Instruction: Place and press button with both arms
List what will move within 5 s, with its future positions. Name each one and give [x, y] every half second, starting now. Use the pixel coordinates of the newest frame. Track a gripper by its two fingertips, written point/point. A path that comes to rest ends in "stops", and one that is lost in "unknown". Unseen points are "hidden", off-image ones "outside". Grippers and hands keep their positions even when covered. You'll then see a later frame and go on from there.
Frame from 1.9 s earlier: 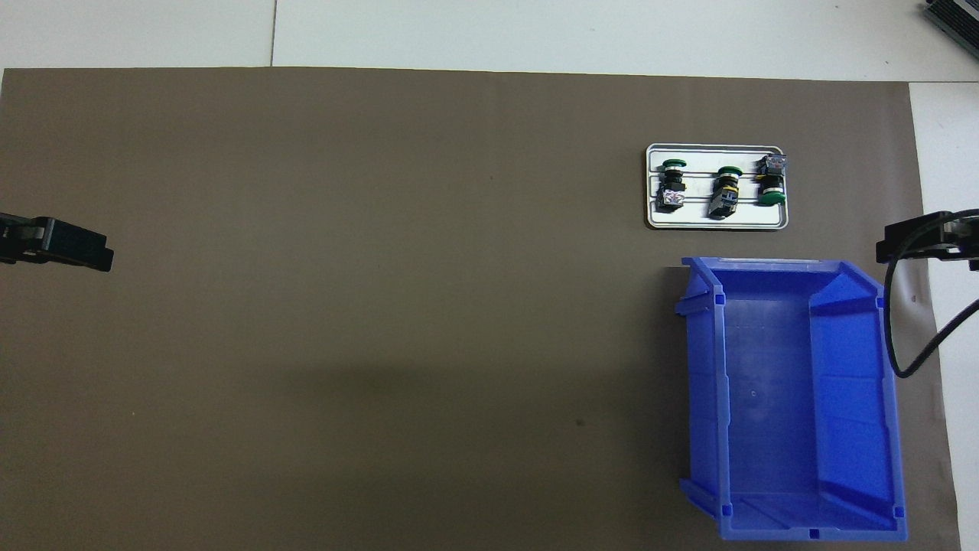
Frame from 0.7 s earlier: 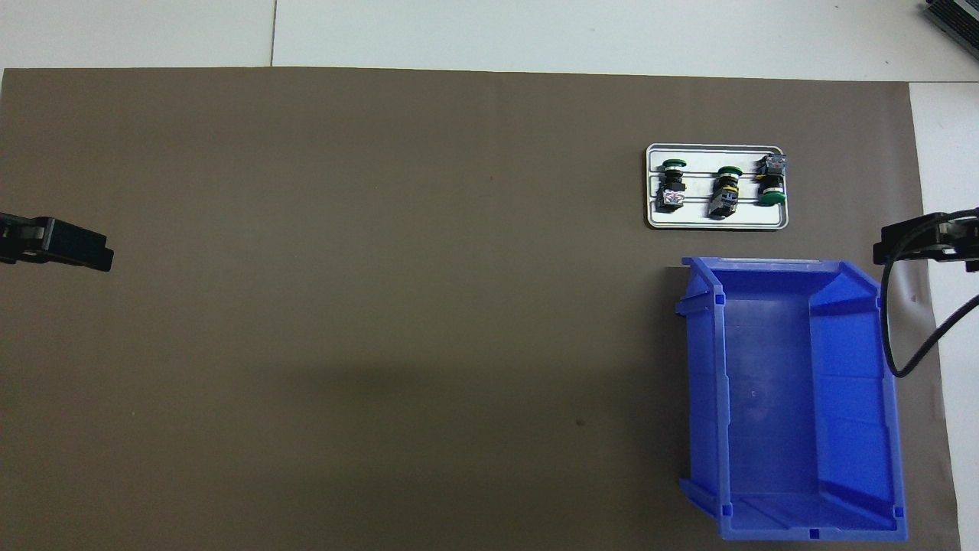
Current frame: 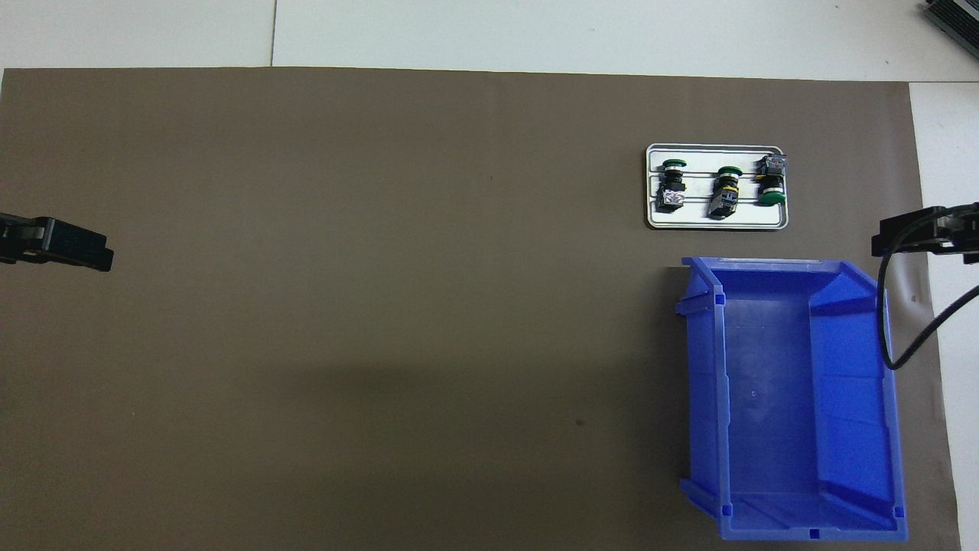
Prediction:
green-capped push button: [725, 191] [725, 191] [725, 191] [725, 191] [725, 191] [725, 191] [725, 191] [725, 191] [733, 183] [743, 169] [745, 164]
robot's right gripper: [966, 254]/[880, 247] [903, 205]/[827, 199] [815, 180]/[755, 177] [758, 177]/[706, 172] [750, 197]/[700, 192] [753, 197]/[703, 192] [746, 200]/[703, 195] [744, 202]/[709, 198] [736, 201]/[718, 198] [771, 184]/[752, 177] [703, 189]/[686, 174]

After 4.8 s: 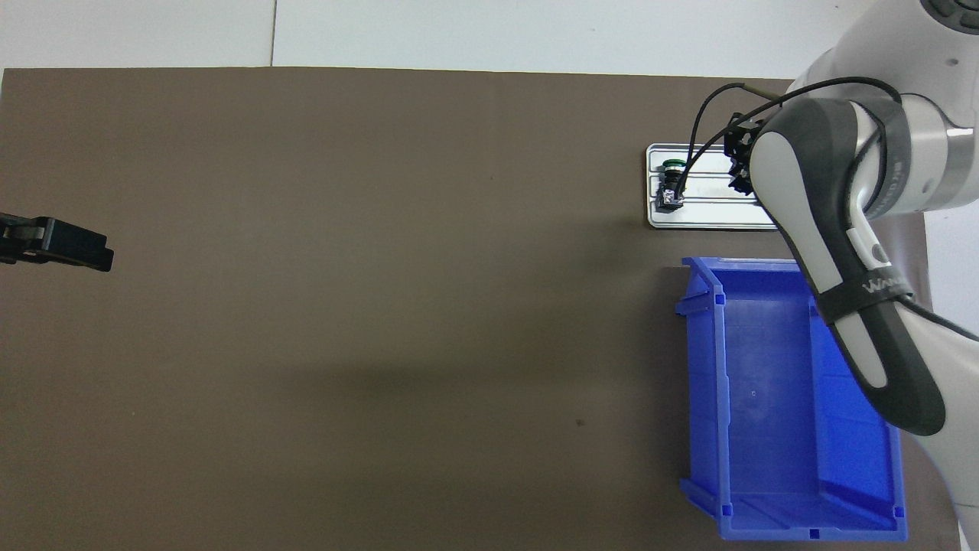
green-capped push button: [745, 164] hidden hidden hidden hidden hidden hidden hidden hidden [456, 305] [456, 305]
robot's left gripper: [100, 259]/[10, 253] [100, 259]/[10, 253] [100, 260]/[10, 254] [97, 282]/[7, 277] [96, 286]/[5, 280] [96, 282]/[6, 275] [103, 274]/[13, 266] [115, 263]/[28, 248] [83, 261]/outside stops
robot's right gripper: [754, 181]/[734, 171] [635, 201]/[622, 182] [523, 238]/[517, 216] [457, 280]/[453, 260] [459, 296]/[456, 278] [464, 305]/[462, 286] [454, 310]/[453, 292] [452, 319]/[449, 283] [467, 298]/[457, 242] [580, 239]/[550, 180] [725, 210]/[671, 165]

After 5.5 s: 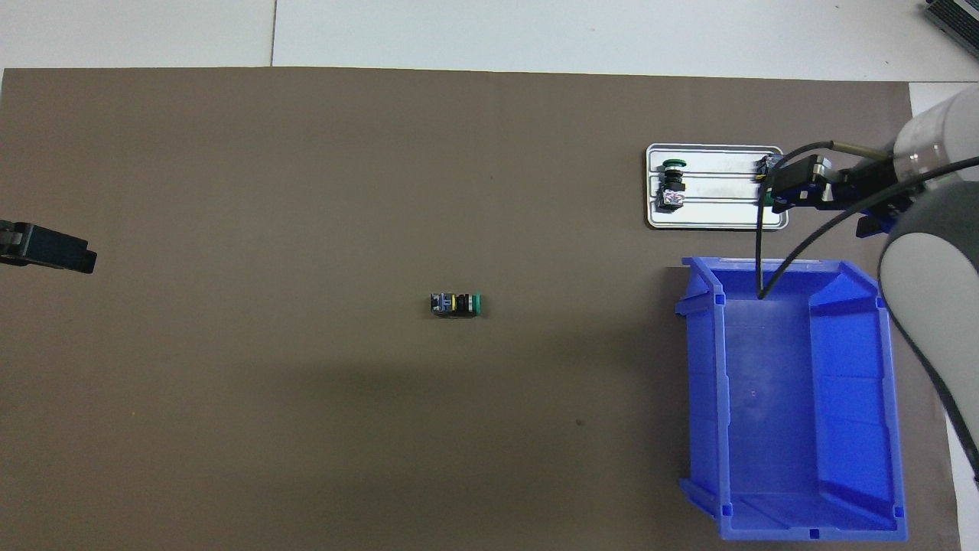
robot's left gripper: [82, 261]/outside [109, 263]/[26, 240] [220, 262]/[158, 214] [320, 277]/[278, 216] [414, 291]/[386, 232] [434, 304]/[415, 246] [473, 317]/[455, 265] [485, 314]/[469, 264] [483, 314]/[468, 265] [488, 321]/[473, 273] [476, 329]/[463, 284]
robot's right gripper: [858, 227]/[779, 205] [941, 268]/[850, 256] [947, 272]/[858, 258] [944, 273]/[855, 262] [943, 275]/[855, 264] [941, 275]/[853, 265] [945, 276]/[856, 265] [942, 278]/[853, 267] [948, 278]/[859, 267] stops

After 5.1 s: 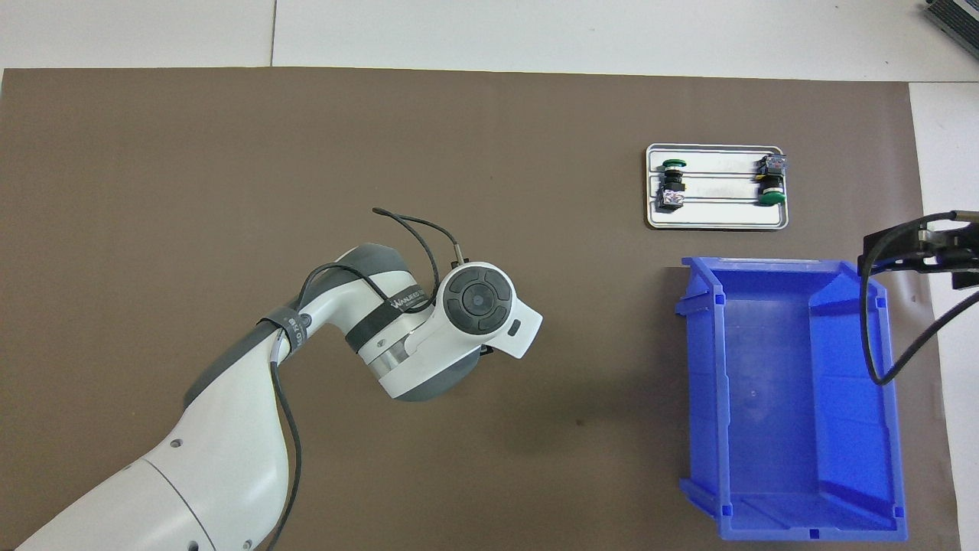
green-capped push button: hidden hidden hidden hidden hidden hidden [426, 250] [415, 243] stops
robot's left gripper: [476, 329]/[464, 284] [482, 321]/[467, 275] [479, 307]/[472, 286] [480, 304]/[472, 283] [471, 291]/[461, 270] [457, 269]/[445, 248] [444, 252]/[430, 232] [424, 238]/[407, 221] [429, 233]/[411, 216] [432, 223]/[412, 207] [417, 218]/[398, 206]

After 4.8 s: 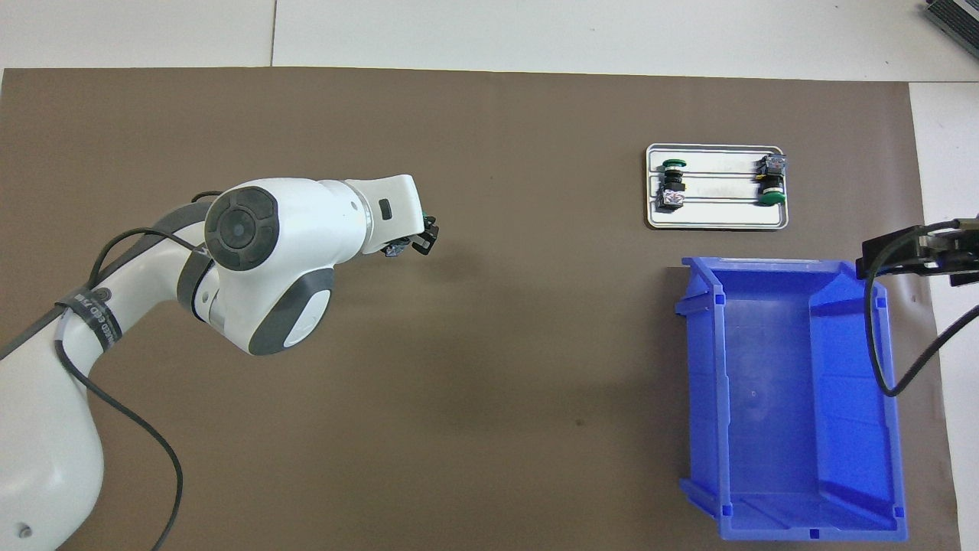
green-capped push button: [407, 236] [411, 241] [414, 244] [429, 237] [461, 231] [489, 229] [505, 235] [508, 238] [503, 235] [495, 235] [487, 234]
robot's left gripper: [426, 219]/[406, 206] [410, 227]/[393, 216] [432, 243]/[415, 231] [439, 225]/[424, 215] [474, 215]/[459, 206] [505, 213]/[490, 202] [516, 220]/[502, 211] [514, 217]/[501, 213] [512, 219]/[498, 208] [514, 230]/[501, 215] [510, 227]/[495, 213]

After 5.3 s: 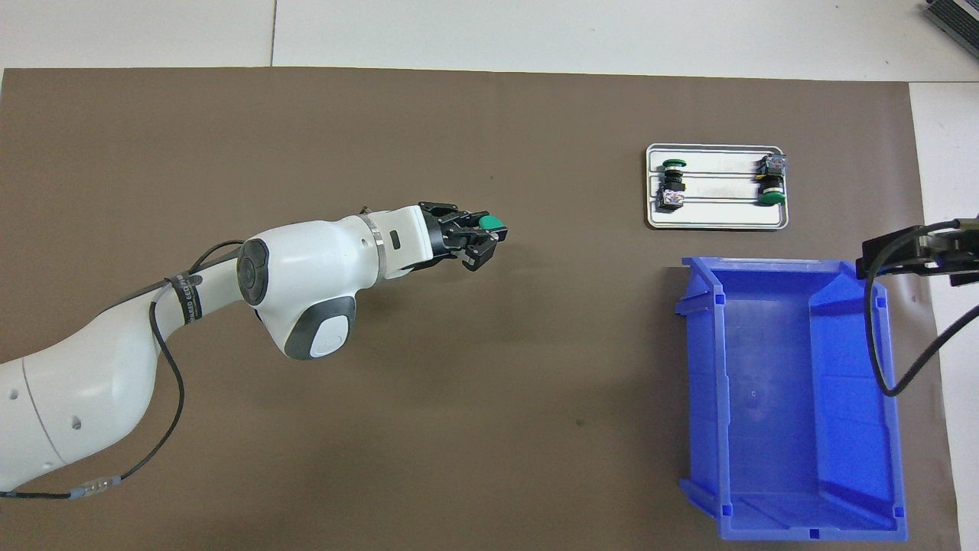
green-capped push button: [483, 234] [442, 225] [402, 216] [406, 222] [430, 223] [428, 221] [403, 224] [380, 224] [362, 195] [374, 173] [382, 168]
robot's left gripper: [499, 229]/[483, 216] [443, 224]/[423, 214] [421, 199]/[399, 189] [431, 206]/[410, 197] [452, 202]/[433, 193] [462, 210]/[440, 200] [437, 223]/[414, 212] [404, 202]/[378, 192] [381, 174]/[354, 168] [393, 146]/[368, 143] [401, 148]/[380, 141]

